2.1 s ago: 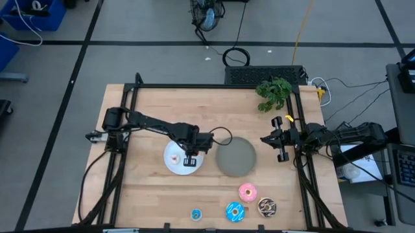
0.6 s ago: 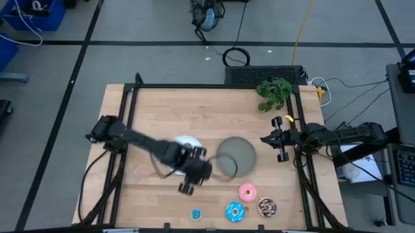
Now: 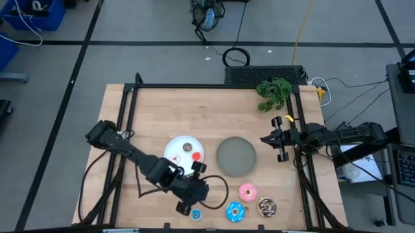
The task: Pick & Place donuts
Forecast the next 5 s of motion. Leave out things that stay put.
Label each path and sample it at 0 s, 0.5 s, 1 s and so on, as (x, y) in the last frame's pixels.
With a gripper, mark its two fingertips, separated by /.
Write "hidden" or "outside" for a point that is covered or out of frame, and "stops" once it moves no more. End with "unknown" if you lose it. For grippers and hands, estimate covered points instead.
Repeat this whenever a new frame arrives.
robot's left gripper: (207, 190)/(207, 190) (188, 170)/(188, 170) (178, 173)/(178, 173) (189, 178)/(189, 178) (191, 173)/(191, 175) (198, 182)/(198, 182) (199, 205)/(199, 206) (199, 208)/(198, 211) (200, 211)/(198, 219) stops

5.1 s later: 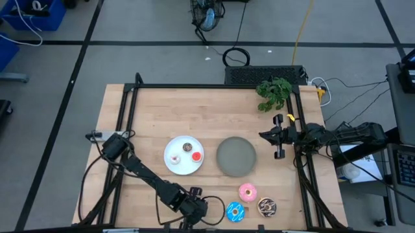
robot's left gripper: (201, 210)/(199, 219) (195, 213)/(195, 213) (195, 207)/(195, 208) (183, 160)/(183, 161) (189, 158)/(189, 159) (188, 161)/(188, 162) (190, 159)/(190, 164) (189, 154)/(189, 162) (189, 153)/(188, 158) (167, 130)/(167, 131) (162, 130)/(162, 130)

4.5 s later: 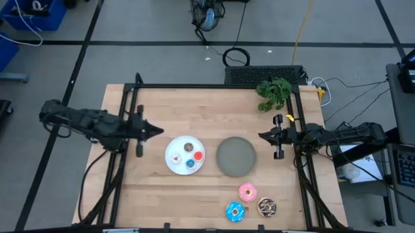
robot's left gripper: (167, 130)/(167, 131) (162, 130)/(162, 130) (165, 136)/(165, 137) (164, 128)/(164, 130) (162, 127)/(163, 129) (161, 122)/(162, 124) stops
robot's right gripper: (259, 135)/(259, 135) (259, 135)/(259, 135) (259, 135)/(259, 135) (259, 135)/(259, 135) (258, 133)/(258, 133) (253, 137)/(253, 137) (233, 152)/(233, 152) (241, 179)/(241, 179) (246, 184)/(247, 179) (247, 194)/(249, 185) (248, 193)/(250, 183)

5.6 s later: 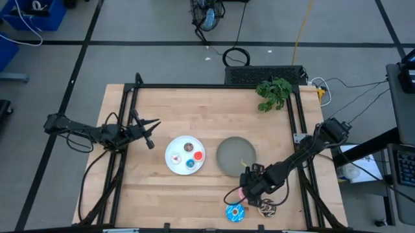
large pink donut: (248, 192) (246, 187) (245, 182) (243, 177) (239, 157) (236, 149) stops
robot's right gripper: (247, 193)/(248, 184) (246, 190)/(247, 185) (245, 185)/(245, 184) (244, 173)/(244, 172) (243, 156)/(243, 155) (235, 143)/(235, 143) (236, 145)/(236, 144) (234, 150)/(234, 150) (231, 148)/(234, 145) (233, 148)/(237, 142) (236, 141)/(239, 135)

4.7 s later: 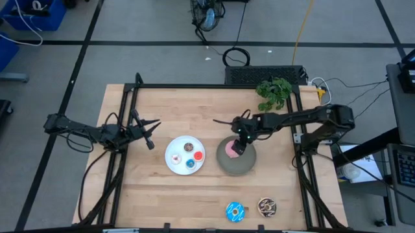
robot's right gripper: (233, 146)/(237, 140) (232, 146)/(234, 140) (236, 176)/(236, 176) (234, 187)/(234, 187) (234, 187)/(234, 187) (232, 190)/(232, 190) (234, 199)/(233, 195) (248, 204)/(248, 194) (263, 206)/(264, 197) (265, 210)/(267, 201) (267, 207)/(268, 199)

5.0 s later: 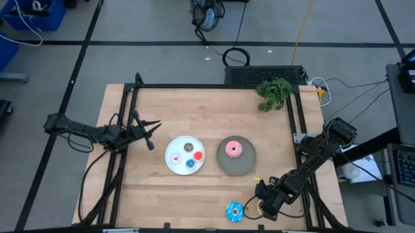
large chocolate striped donut: (267, 207) (262, 197) (256, 178) (250, 160) (248, 157) (246, 160) stops
robot's right gripper: (267, 207)/(268, 199) (260, 198)/(260, 198) (256, 178)/(256, 177) (249, 154)/(250, 154) (247, 155)/(248, 154) (245, 157)/(245, 156) (245, 160)/(245, 160) (243, 160)/(244, 159) (243, 162)/(245, 155) (246, 160)/(249, 153) (250, 181)/(250, 181)

